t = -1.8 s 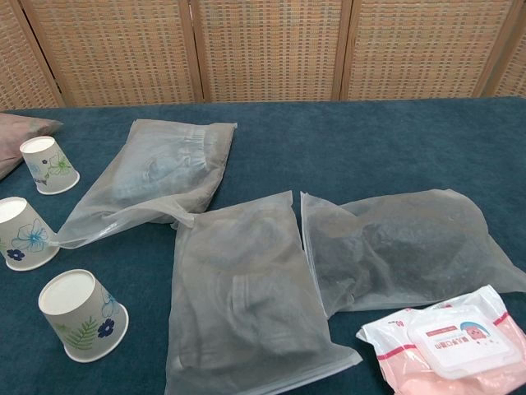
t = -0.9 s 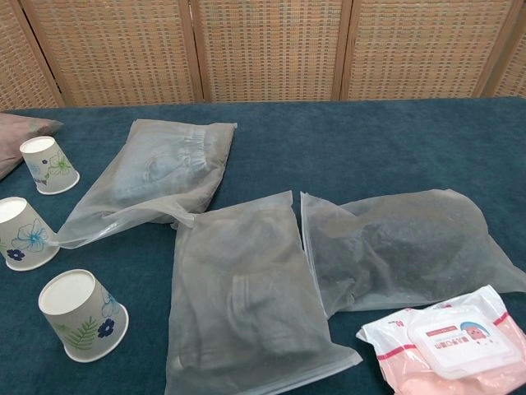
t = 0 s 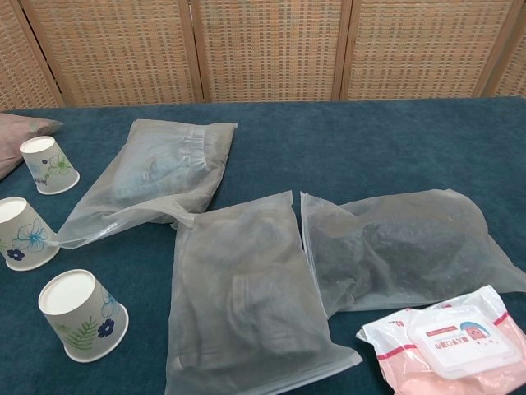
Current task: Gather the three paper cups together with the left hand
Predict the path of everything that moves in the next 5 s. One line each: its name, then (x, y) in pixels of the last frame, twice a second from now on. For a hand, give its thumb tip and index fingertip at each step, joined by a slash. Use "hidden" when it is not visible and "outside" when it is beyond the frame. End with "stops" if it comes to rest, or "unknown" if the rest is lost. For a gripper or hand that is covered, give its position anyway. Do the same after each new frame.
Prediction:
white paper cup with fern and blue flowers: (84, 315) (84, 315) (84, 315) (84, 315) (81, 310) (52, 238) (3, 164) hidden hidden hidden hidden
left robot hand: outside (0, 276)/(56, 188) (16, 315)/(95, 231) (37, 333)/(106, 267) (50, 328)/(96, 278) (22, 255)/(60, 209) outside outside outside outside outside

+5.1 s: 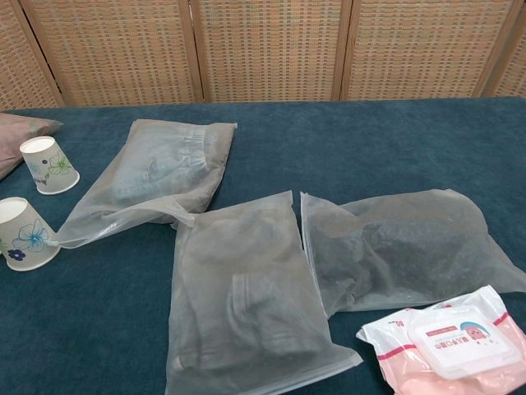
white paper cup with green flower: (49, 166) (49, 166) (49, 166) (49, 166) (49, 166) (49, 166) (49, 166) (50, 168) (56, 163) (50, 126) (12, 146)
left robot hand: outside outside outside outside (0, 142)/(16, 99) (12, 154)/(30, 113) (27, 168)/(42, 129) (36, 173)/(45, 138) (43, 168)/(51, 135) (31, 131)/(45, 93) outside

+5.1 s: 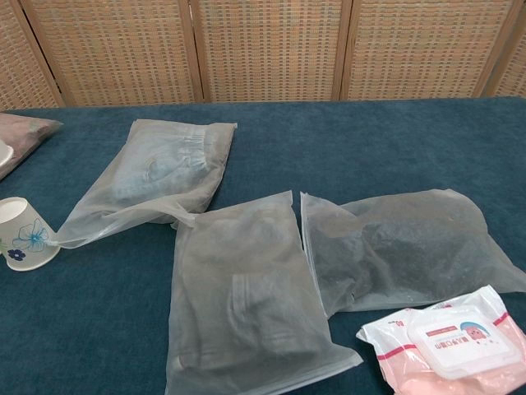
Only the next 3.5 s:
white paper cup with green flower: (3, 153) hidden hidden (1, 196) stops

